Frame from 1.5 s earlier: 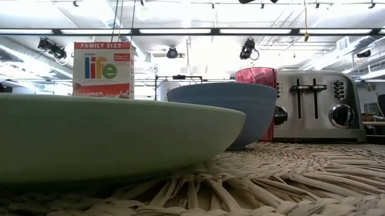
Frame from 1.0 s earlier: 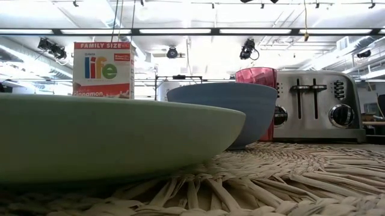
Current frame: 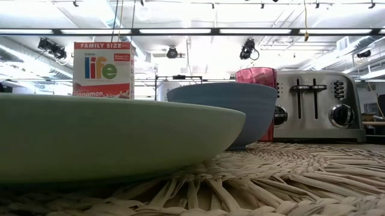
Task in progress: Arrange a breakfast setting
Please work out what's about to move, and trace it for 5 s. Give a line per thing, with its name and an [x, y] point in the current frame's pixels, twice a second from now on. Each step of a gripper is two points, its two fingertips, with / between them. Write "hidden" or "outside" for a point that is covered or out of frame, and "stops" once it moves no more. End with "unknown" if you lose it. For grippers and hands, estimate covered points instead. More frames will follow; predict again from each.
red-yellow apple: hidden hidden [5, 14] [64, 49] [126, 92] [131, 106] [126, 109] [129, 113] [134, 115] stops
green plate: [90, 137] [90, 137] [90, 137] [90, 137] [90, 137] [90, 137] [90, 136] [85, 136] [81, 136] stops
robot's left gripper: outside outside outside [67, 28]/[68, 27] [107, 73]/[108, 72] [114, 82]/[116, 81] [109, 85]/[111, 84] [107, 90]/[111, 88] [118, 90]/[128, 83] [122, 78]/[132, 69] [95, 19]/[100, 4]
robot's right gripper: outside/[243, 2] outside/[244, 1] outside outside outside outside outside outside outside outside outside

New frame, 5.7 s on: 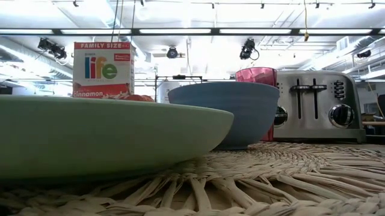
Life cereal box: [103, 87] [103, 87] [103, 87] [103, 87] [104, 87] [104, 87] [104, 73] [108, 51] [114, 35] [123, 25] [137, 13]
robot's left gripper: outside outside outside [124, 22]/[130, 17] [118, 45]/[119, 43] [118, 58]/[117, 57] [119, 45]/[119, 45] [113, 7]/[113, 7] outside outside outside
robot's right gripper: outside outside outside outside outside outside outside outside/[200, 4] [169, 30]/[173, 48] [160, 43]/[163, 60] [160, 45]/[163, 56]

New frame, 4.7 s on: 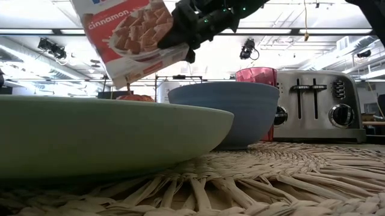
Life cereal box: [126, 21] [144, 8] [176, 0] [235, 0] [295, 0] [331, 14] [343, 19] [343, 10] [342, 2] [337, 0] [331, 0]
blue bowl: [224, 114] [224, 114] [224, 114] [224, 114] [224, 114] [230, 111] [233, 112] [231, 114] stops
robot's right gripper: [158, 45]/[162, 59] [165, 32]/[168, 44] outside outside outside outside outside outside outside outside outside

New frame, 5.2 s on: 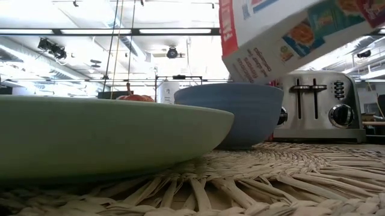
Life cereal box: [328, 0] [324, 0] [320, 0] [316, 0] [324, 0] [332, 0] [337, 0] [337, 0] [319, 0] hidden [165, 0]

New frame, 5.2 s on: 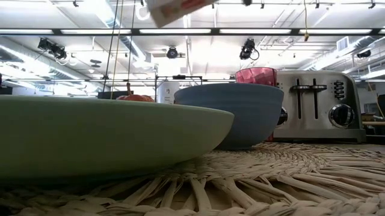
Life cereal box: [165, 0] [143, 3] [138, 31] [132, 59] [130, 64] [129, 64] [128, 68] stops
robot's left gripper: outside outside outside outside outside outside outside outside outside outside [117, 5]/outside
robot's right gripper: outside [158, 36]/[167, 43] [147, 86]/[157, 90] [147, 104]/[159, 107] [146, 109]/[159, 112] [142, 110]/[159, 114] [130, 97]/[150, 104] [126, 81]/[144, 87] [129, 74]/[146, 81] [144, 63]/[158, 73] outside/[203, 9]

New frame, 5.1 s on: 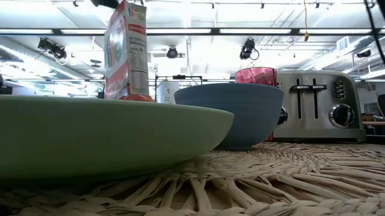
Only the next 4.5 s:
Life cereal box: [126, 69] [125, 69] [121, 73] [106, 77] [98, 82] [100, 85] stops
robot's left gripper: [121, 10]/outside [131, 31]/[124, 23] [123, 48]/[123, 47] [108, 49]/[108, 49] [110, 61]/[110, 61] [109, 58]/[110, 58] [110, 51]/[113, 50] [118, 16]/[121, 10] outside outside
robot's right gripper: outside outside outside outside outside outside outside outside [238, 6]/[254, 14] [262, 48]/[278, 46]

